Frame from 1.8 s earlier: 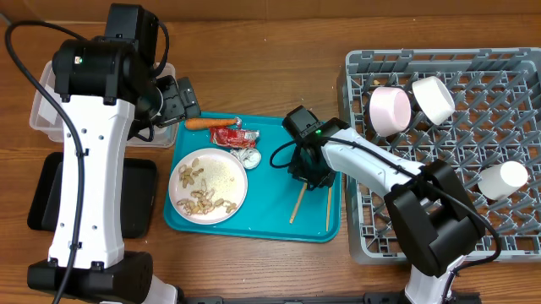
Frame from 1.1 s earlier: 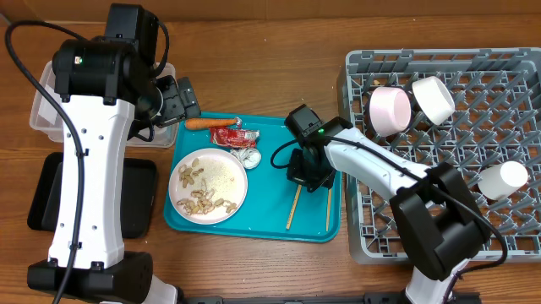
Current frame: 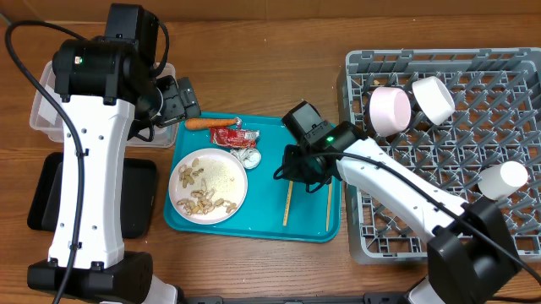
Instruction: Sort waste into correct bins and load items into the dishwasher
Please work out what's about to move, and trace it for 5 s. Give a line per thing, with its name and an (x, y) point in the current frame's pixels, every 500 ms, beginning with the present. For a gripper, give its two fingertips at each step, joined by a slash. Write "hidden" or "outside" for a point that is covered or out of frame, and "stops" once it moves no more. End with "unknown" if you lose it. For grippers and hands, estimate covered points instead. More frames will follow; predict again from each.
wooden chopstick: (292, 177) (303, 166) (351, 126) (361, 126) (364, 121) stops
wooden chopstick: (330, 184) (330, 184) (330, 184) (330, 184) (330, 184) (330, 184) (329, 185) (324, 184) (286, 126) (262, 92) (256, 85)
robot's right gripper: (295, 176)/(296, 176) (306, 169)/(306, 169) (373, 126)/(373, 126) (366, 139)/(382, 137) (308, 162)/(327, 160) (316, 173)/(334, 171) (323, 174)/(334, 173) (324, 178)/(325, 178) (349, 123)/(350, 123) (343, 117)/(344, 117) (265, 120)/(290, 110)

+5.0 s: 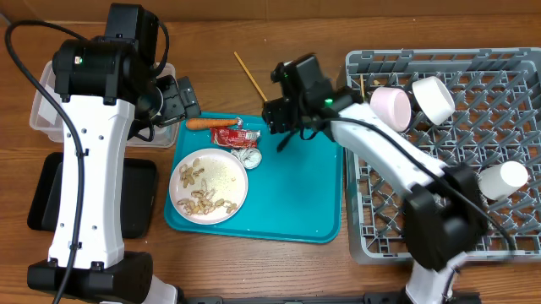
wooden chopstick: (256, 85) (256, 85) (256, 85) (257, 85) (305, 100) (365, 118) stops
robot's left gripper: (141, 130)/(190, 111) (141, 130)/(190, 111) (141, 130)/(190, 111) (141, 130)/(190, 111) (141, 130)/(190, 111) (141, 130)/(190, 111) (141, 130)/(190, 111) (142, 126)/(191, 107) (185, 117)/(224, 108) (241, 134)/(265, 137) (252, 147)/(252, 147)
robot's right gripper: (267, 119)/(291, 110) (256, 110)/(280, 97) (262, 112)/(277, 104) (272, 110)/(272, 109) (311, 97)/(311, 96) (371, 143)/(371, 143) (359, 147)/(381, 146) (379, 115)/(414, 115) (407, 130)/(466, 129) (399, 129)/(456, 129) (397, 129)/(454, 129)

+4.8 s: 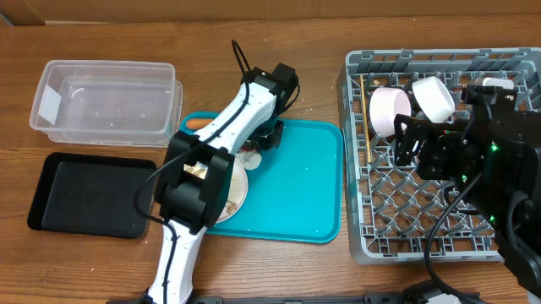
red wrapper: (237, 139) (239, 132) hidden hidden (118, 122) (118, 121) (118, 121) (118, 121) (118, 121) (117, 121) (112, 120)
crumpled white paper ball: (249, 159) (249, 160) (249, 160) (249, 160) (249, 160) (249, 160) (249, 160) (253, 158) hidden hidden (150, 115)
robot's left gripper: (250, 145)/(256, 146) (253, 134)/(253, 134) (219, 105)/(220, 105) (124, 78)/(124, 78) (110, 86)/(125, 82) (214, 103)/(230, 104) (257, 159)/(273, 165) (258, 157)/(263, 159) (263, 126)/(263, 126) (160, 90)/(161, 90) (186, 90)/(199, 88)
robot's right gripper: (397, 129)/(454, 129) (397, 129)/(454, 129) (397, 126)/(454, 127) (394, 124)/(450, 124) (392, 123)/(448, 124) (393, 133)/(449, 134) (393, 137)/(449, 137) stops

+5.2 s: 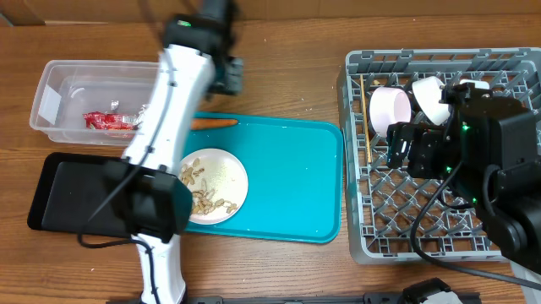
orange carrot: (211, 123) (211, 123) (211, 126) (212, 131) (212, 121) (195, 96) (147, 96) (135, 107) (122, 121) (98, 142) (111, 178)
robot's left gripper: (217, 87)/(232, 88) (212, 117)/(221, 121) (195, 119)/(213, 125) (204, 139)/(217, 145) (208, 134)/(213, 137) (201, 93)/(208, 95) (144, 103)/(150, 100) (141, 105)/(146, 101) (111, 122)/(116, 118) (85, 134)/(92, 128) (117, 193)/(121, 187)
robot's right gripper: (391, 140)/(447, 140) (391, 146)/(446, 147) (391, 146)/(446, 147) (391, 148)/(447, 149) (391, 148)/(447, 149) (391, 147)/(447, 148) (388, 148)/(443, 148) (387, 150)/(442, 149) (387, 150)/(442, 150) (387, 152)/(441, 152) (387, 155)/(441, 154)

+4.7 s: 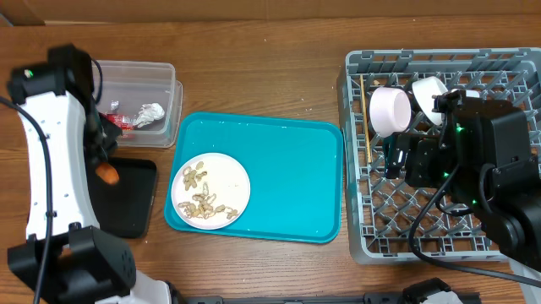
orange carrot: (97, 163) (123, 191) (127, 193) stops
white plate with peanuts: (211, 191) (211, 191) (211, 191) (211, 191) (211, 191) (211, 191) (211, 191) (209, 191) (211, 179) (211, 173) (207, 171)
robot's left gripper: (97, 171)/(103, 166) (118, 200)/(125, 188) (117, 183)/(128, 171) (215, 154)/(236, 156) (246, 181)/(263, 187) (247, 187)/(258, 192) (244, 185)/(255, 189) (239, 194)/(246, 196) (246, 186)/(247, 186) (243, 183)/(246, 185) (242, 183)/(243, 183)
robot's right gripper: (387, 153)/(441, 152) (388, 159)/(442, 158) (386, 152)/(441, 152) (373, 138)/(425, 138) (373, 139)/(424, 139) (373, 141)/(425, 141) (374, 143)/(425, 143) (374, 144)/(425, 144) (369, 144)/(420, 144) stops

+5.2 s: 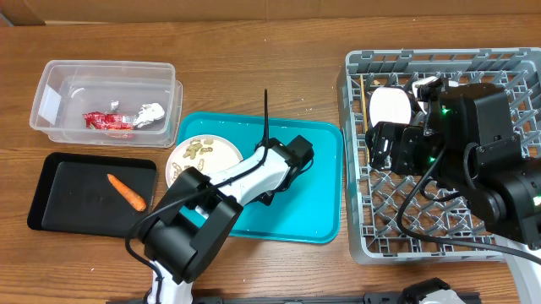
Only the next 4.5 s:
white plate with peanuts: (205, 171) (217, 180) (215, 182) (189, 200) (164, 199) (139, 198) (114, 185) (88, 172) (87, 166) (87, 160)
robot's left gripper: (237, 188)/(237, 188) (250, 199)/(250, 199) (251, 198)/(251, 198) (231, 211)/(231, 211) (210, 204)/(210, 204) (182, 191)/(182, 191) (155, 172)/(155, 171) (128, 157)/(128, 157) (131, 150)/(132, 150) (130, 142)/(130, 141)

